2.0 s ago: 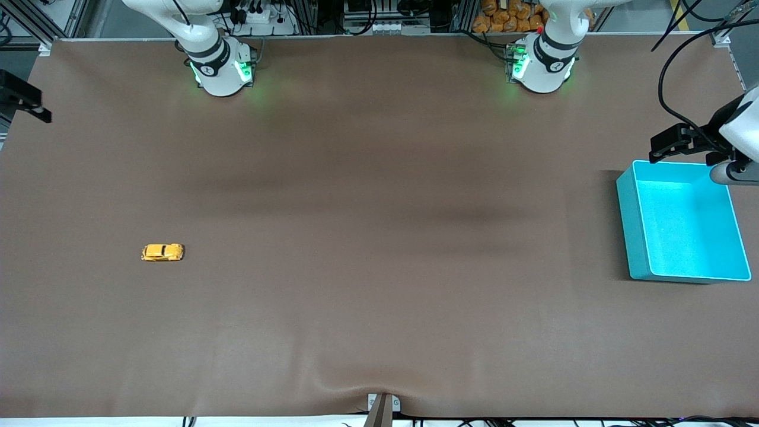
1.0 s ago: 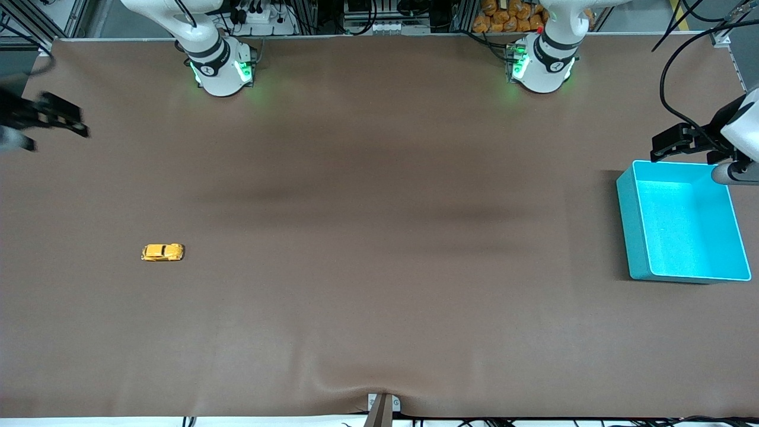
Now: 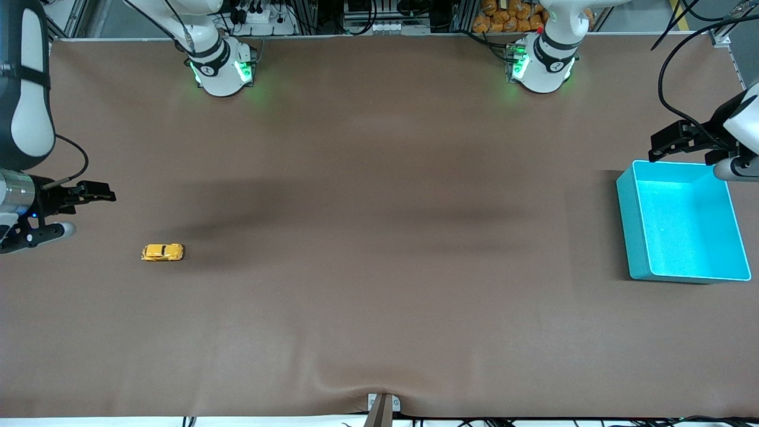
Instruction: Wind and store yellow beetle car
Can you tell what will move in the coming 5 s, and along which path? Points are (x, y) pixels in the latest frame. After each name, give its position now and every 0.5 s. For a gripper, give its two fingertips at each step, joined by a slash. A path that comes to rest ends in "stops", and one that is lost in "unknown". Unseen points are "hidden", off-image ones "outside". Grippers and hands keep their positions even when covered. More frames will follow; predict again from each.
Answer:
yellow beetle toy car: (163, 253) (163, 253) (163, 253) (163, 253) (163, 253) (163, 251) (158, 250) (191, 245) (253, 238) (316, 232) (378, 225)
robot's right gripper: (76, 209)/(113, 197) (97, 232)/(126, 209) (112, 254)/(131, 222) (136, 264)/(146, 232) (149, 267)/(155, 237) (154, 260)/(159, 237) (152, 255)/(156, 241) (136, 254)/(139, 240) (112, 254)/(115, 240) (99, 257)/(104, 235) (97, 260)/(103, 231)

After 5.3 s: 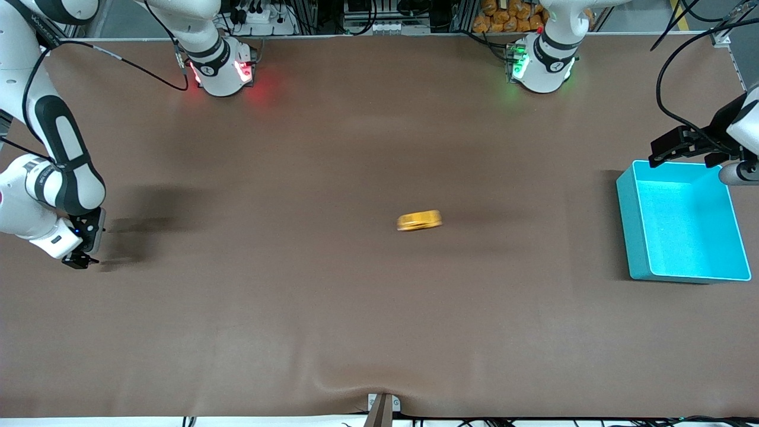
yellow beetle toy car: (419, 221) (486, 208) (553, 196) (598, 187) stops
robot's left gripper: (653, 163)/(704, 163) (651, 165)/(702, 164) (647, 171)/(696, 168) (629, 184)/(667, 164) (612, 195)/(632, 162) (608, 197)/(616, 164) (618, 201)/(615, 169) (607, 203)/(602, 173) (606, 204)/(601, 176) stops
robot's right gripper: (95, 260)/(101, 231) (94, 260)/(100, 231) (117, 265)/(119, 236) (116, 264)/(119, 235) (113, 263)/(116, 234) (100, 262)/(106, 231) (91, 255)/(103, 222) (94, 241)/(110, 207) (88, 225)/(110, 190) (82, 204)/(113, 172) (74, 187)/(112, 162)

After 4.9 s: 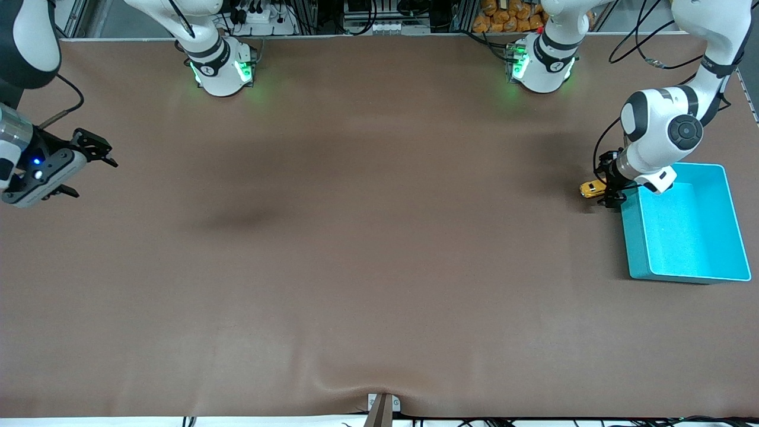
yellow beetle toy car: (598, 187) (599, 188) (600, 190) (601, 193) (622, 187) (660, 180) (685, 186) (684, 203) (679, 217) (674, 222) (670, 224)
robot's left gripper: (601, 202)/(597, 174) (601, 198)/(598, 180) (601, 198)/(599, 184) (602, 201)/(602, 186) (619, 194)/(625, 178) (653, 185)/(667, 174) (678, 186)/(697, 181) (679, 200)/(697, 198) (666, 218)/(683, 217) (668, 222)/(685, 220) (664, 224)/(692, 222)
robot's right gripper: (78, 193)/(113, 165) (64, 172)/(107, 153) (59, 157)/(104, 148) (50, 140)/(95, 138) (43, 139)/(88, 138) (51, 160)/(94, 160) stops

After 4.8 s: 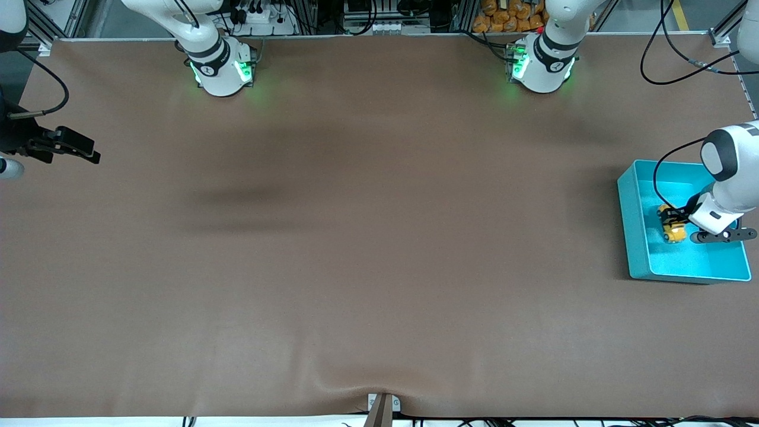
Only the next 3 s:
robot's left gripper: (665, 223)/(683, 221) (671, 230)/(705, 227) (693, 237)/(737, 236) (690, 195)/(745, 198) (675, 162)/(733, 169) (652, 135)/(709, 144) (638, 129)/(691, 138)

